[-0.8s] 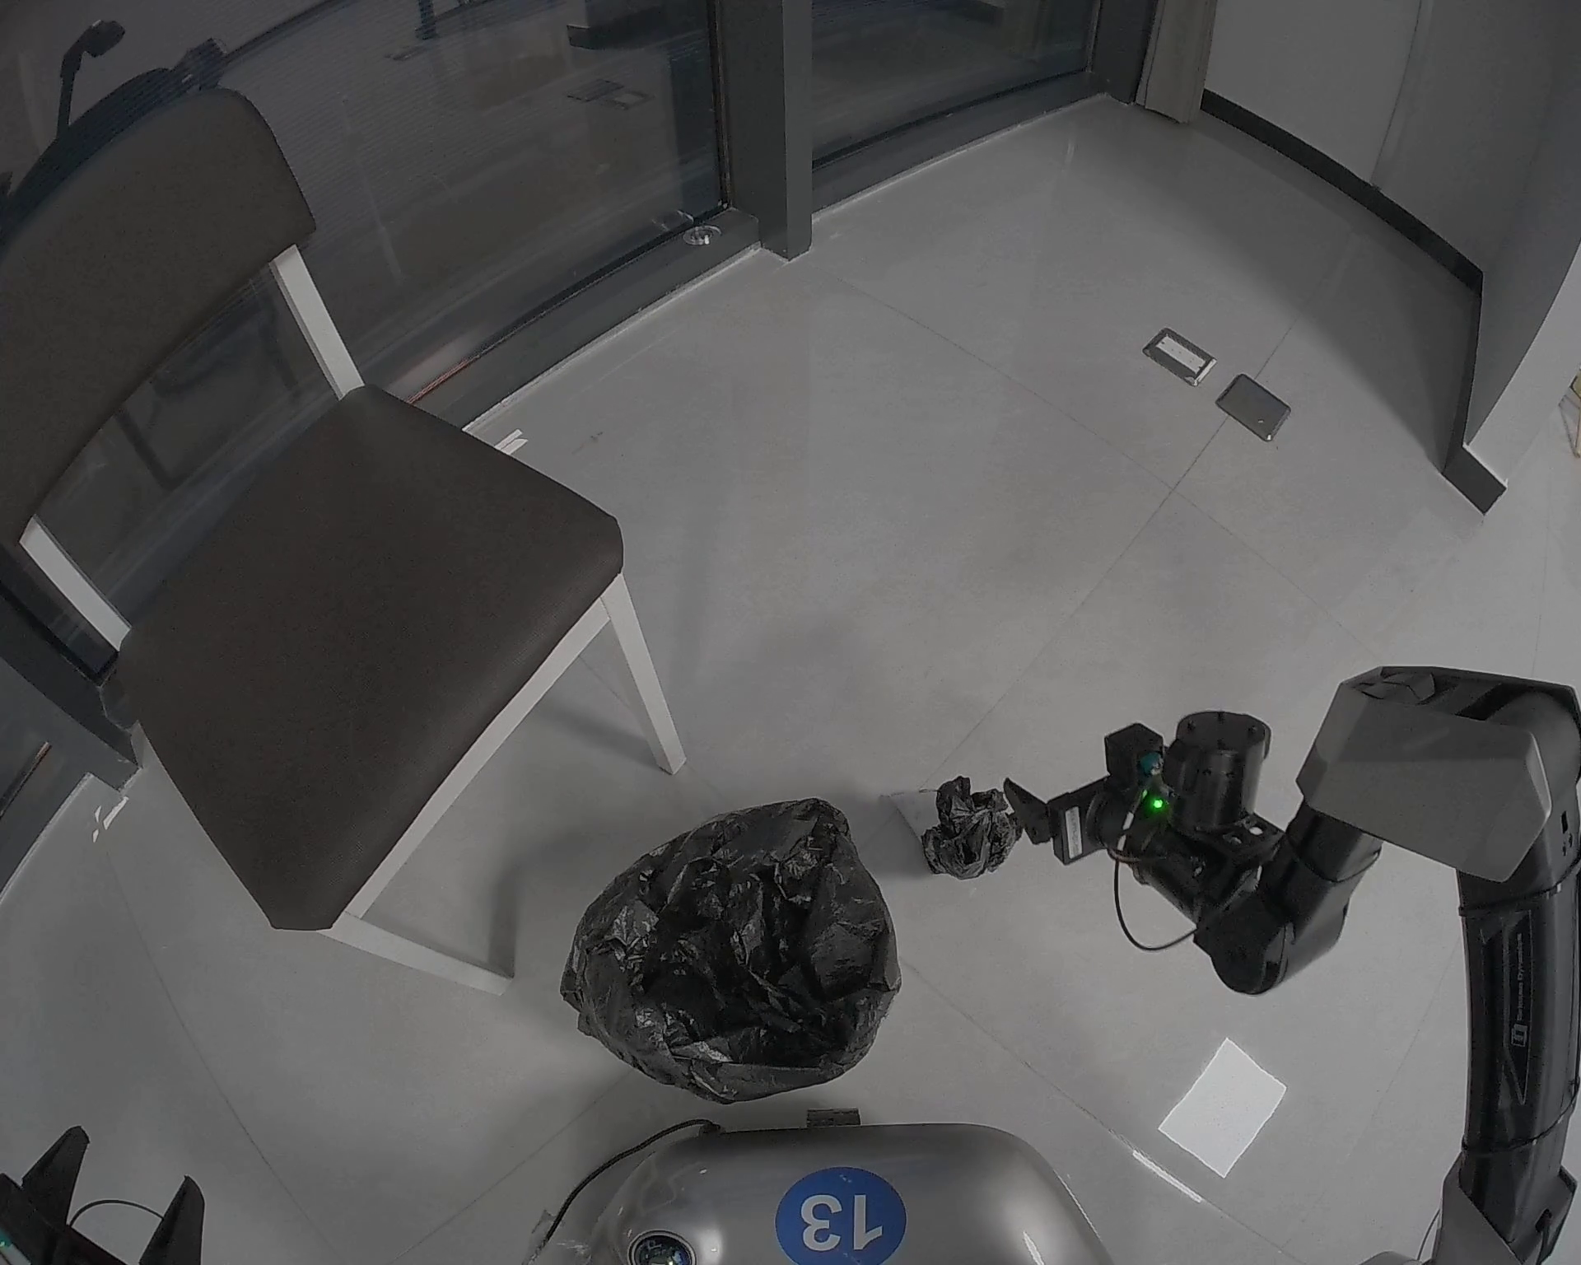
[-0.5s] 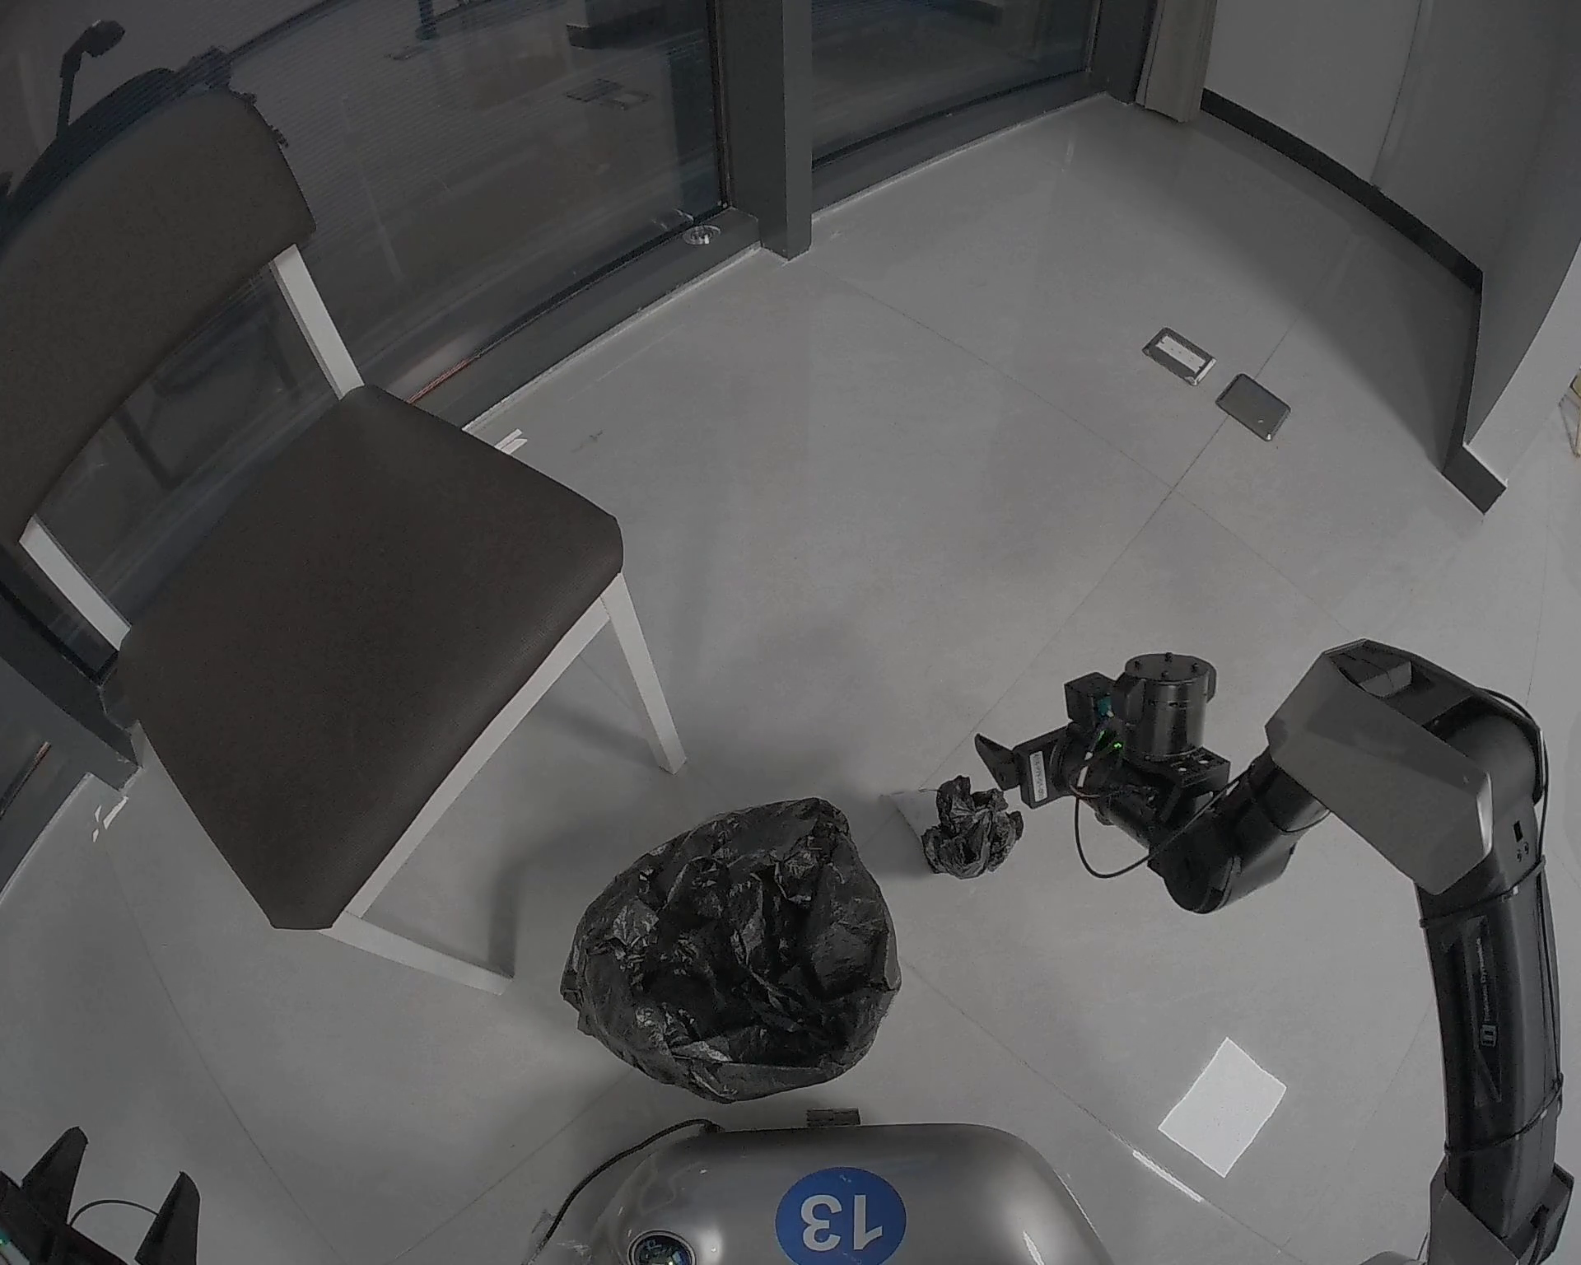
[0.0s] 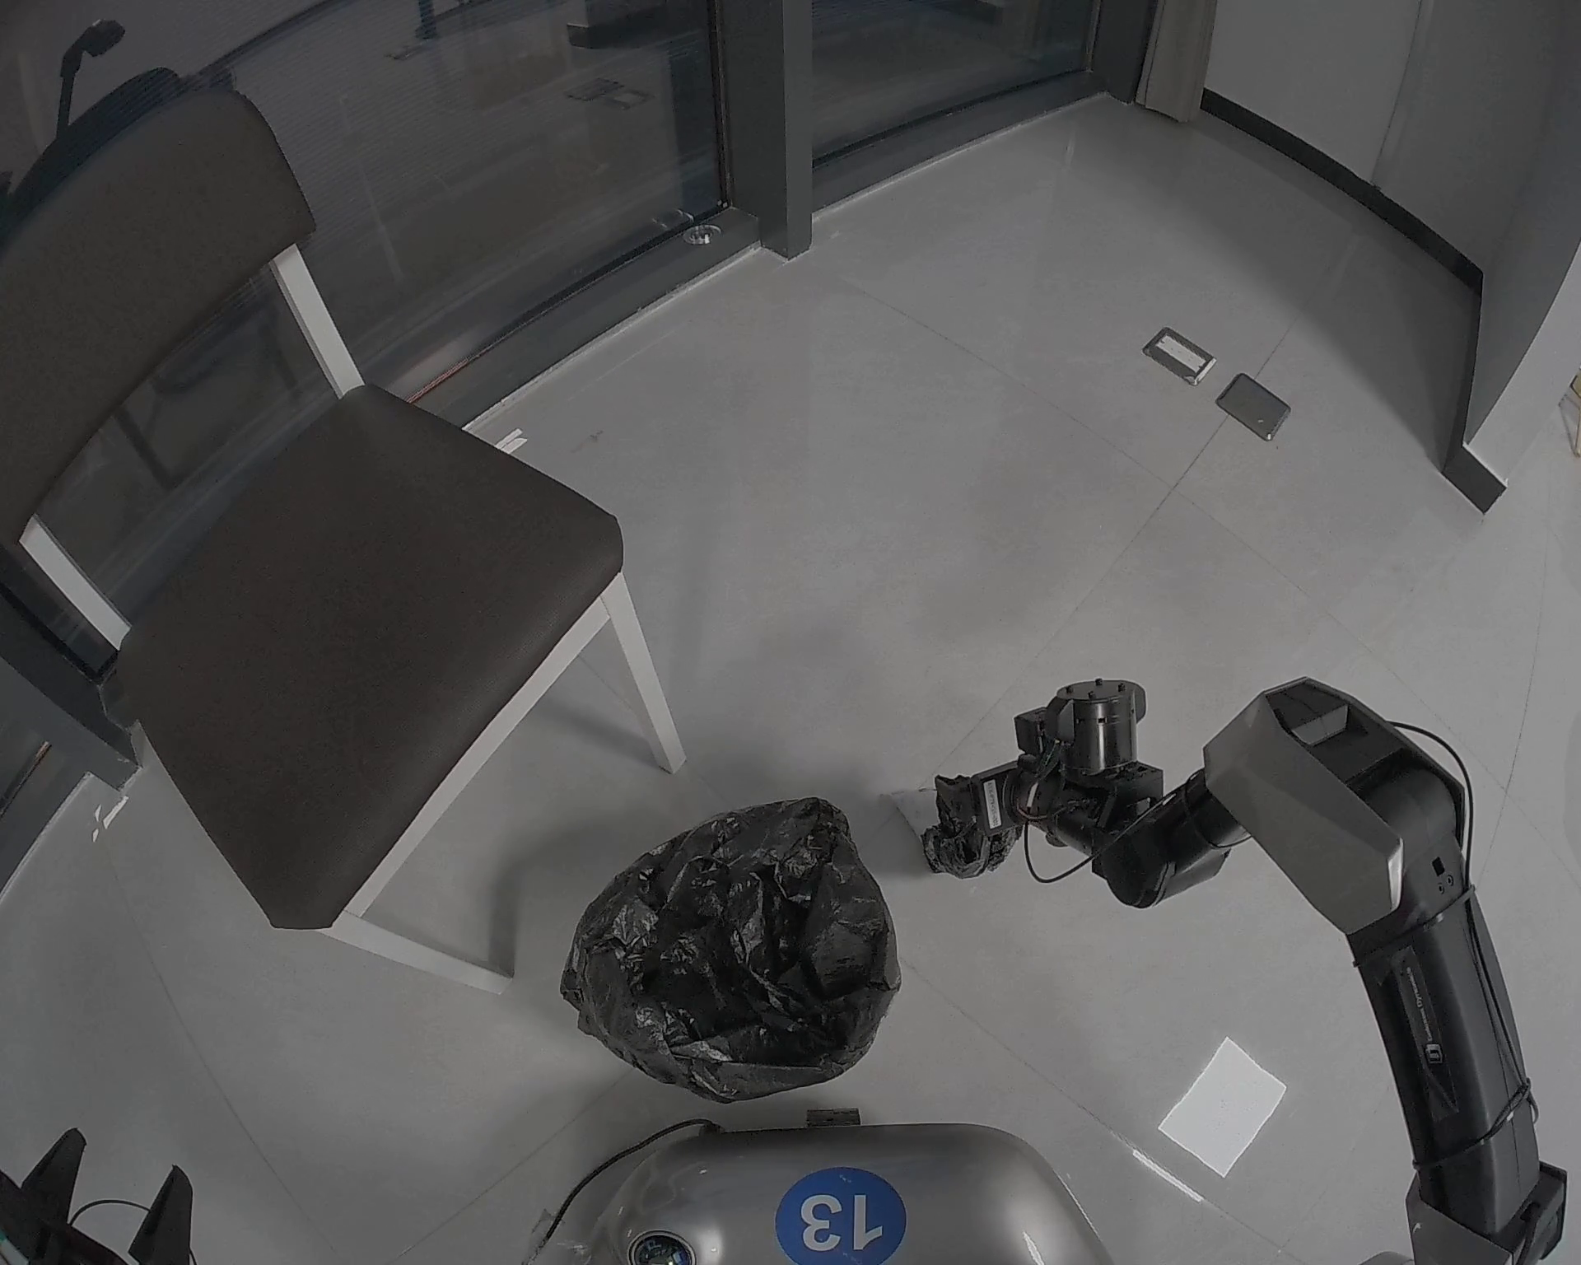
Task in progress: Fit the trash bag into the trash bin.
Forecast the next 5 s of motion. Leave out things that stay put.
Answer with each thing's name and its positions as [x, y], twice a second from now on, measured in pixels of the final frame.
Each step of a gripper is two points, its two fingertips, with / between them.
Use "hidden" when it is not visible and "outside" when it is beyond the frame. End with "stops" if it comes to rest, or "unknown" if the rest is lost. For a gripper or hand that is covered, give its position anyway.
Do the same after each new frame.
crumpled black bag with translucent plastic: [961, 828] [961, 828] [961, 828] [953, 828] [963, 779] [978, 719] [964, 761] [949, 803] [920, 890] [889, 982] [886, 973]
robot's left gripper: [86, 1137]/[187, 1177] [86, 1137]/[187, 1176] [85, 1136]/[186, 1176] [85, 1136]/[187, 1176] [86, 1136]/[188, 1177] [90, 1128]/[209, 1196] [91, 1124]/[211, 1194] [106, 1129]/[229, 1210] [121, 1136]/[245, 1225] stops
robot's right gripper: [940, 778]/[1028, 751] [932, 801]/[1018, 775] [926, 810]/[1010, 787] [963, 824]/[975, 821] [984, 758]/[988, 757] [1007, 716]/[1012, 714] [968, 706]/[973, 704] [959, 756]/[964, 754] [926, 931]/[931, 927] [910, 1007]/[915, 1002] [904, 994]/[909, 990]

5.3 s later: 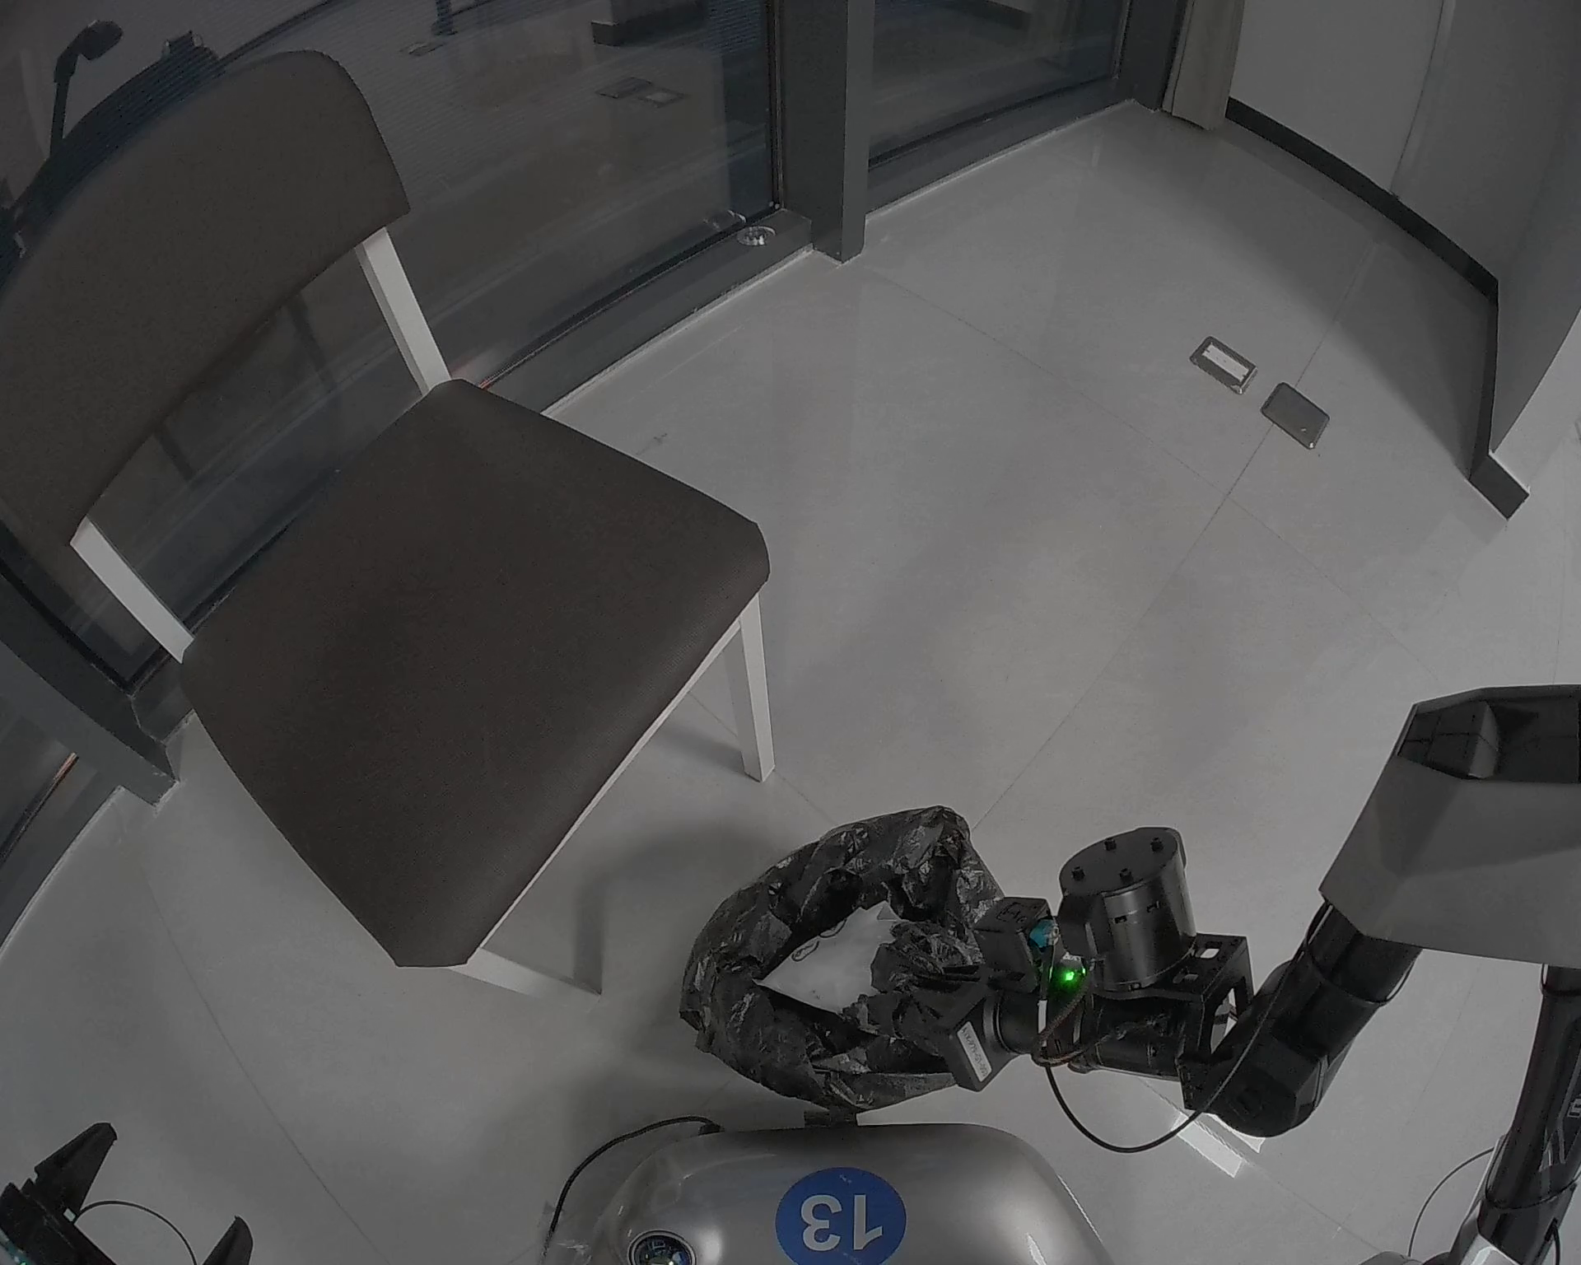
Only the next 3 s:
robot's left gripper: [117, 1131]/[246, 1226] [118, 1131]/[249, 1229] [117, 1127]/[246, 1223] [119, 1129]/[246, 1222] [119, 1129]/[246, 1221] [119, 1129]/[245, 1220] [125, 1137]/[227, 1200]
robot's right gripper: [913, 983]/[918, 979] [853, 992]/[948, 913] [853, 995]/[954, 912] [1097, 810]/[1210, 755] [1415, 816]/[1511, 781] [1471, 1023]/[1559, 954] [1553, 1000]/outside

